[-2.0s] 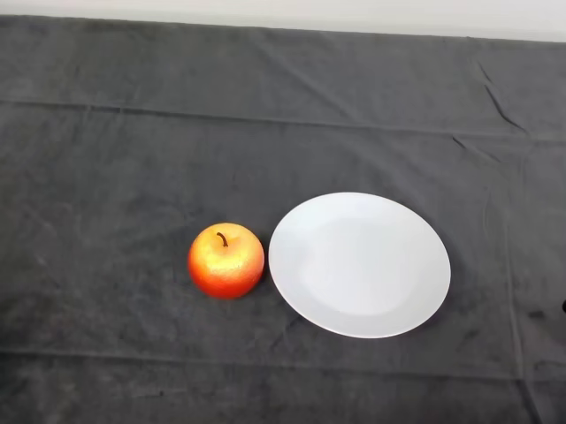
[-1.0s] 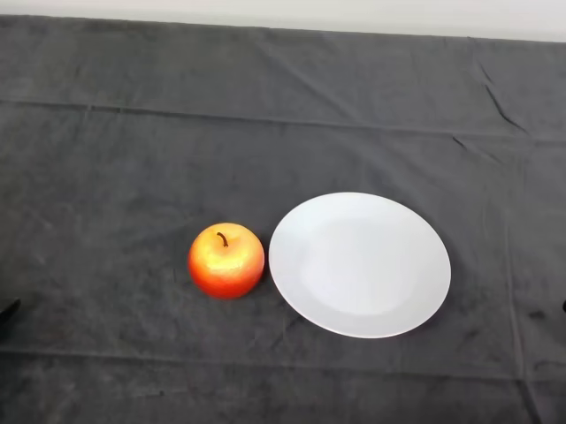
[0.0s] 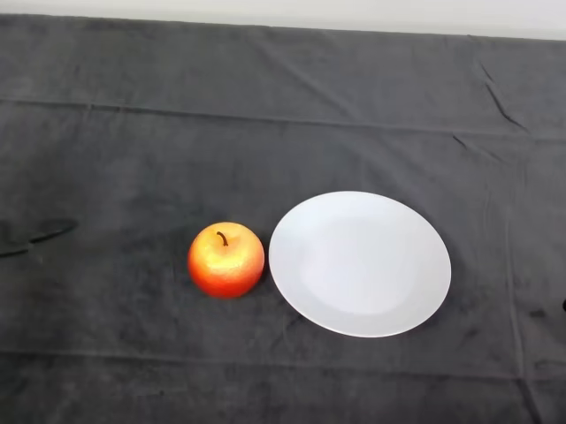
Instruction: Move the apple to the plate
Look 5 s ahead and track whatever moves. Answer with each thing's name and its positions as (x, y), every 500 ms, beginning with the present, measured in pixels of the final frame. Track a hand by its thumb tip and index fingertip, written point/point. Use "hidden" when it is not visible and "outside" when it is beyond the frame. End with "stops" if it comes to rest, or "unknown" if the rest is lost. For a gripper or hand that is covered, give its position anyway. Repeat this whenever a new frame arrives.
red and yellow apple: (225, 261) (225, 261) (225, 261) (225, 258) (230, 247) (234, 249) (240, 213) (271, 221) (336, 213) (356, 250) (363, 270)
left robot hand: (76, 223)/(0, 57) (166, 246)/(28, 64) (232, 277)/(139, 95) (268, 308)/(203, 133) (272, 290)/(254, 176) (275, 284)/(279, 212) (279, 254)/(287, 170) (310, 261)/(319, 179) (370, 259)/(391, 174) (384, 299)/(412, 216) (392, 320)/(422, 234)

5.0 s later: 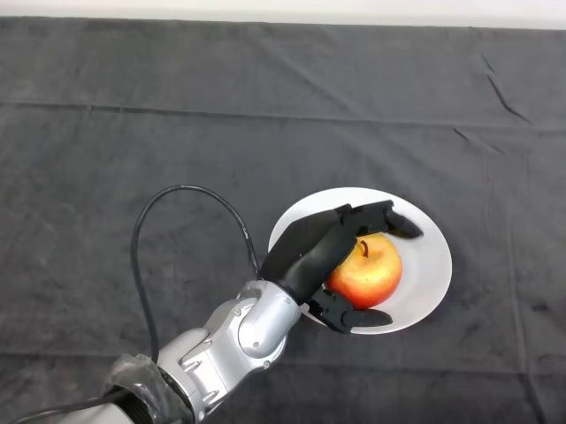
red and yellow apple: (363, 270) (352, 268) stops
left robot hand: (392, 320)/(422, 234) (385, 326)/(402, 168) (345, 303)/(350, 122) (284, 237)/(249, 42) (188, 183)/(99, 0) (84, 185)/(0, 0) outside outside outside outside outside

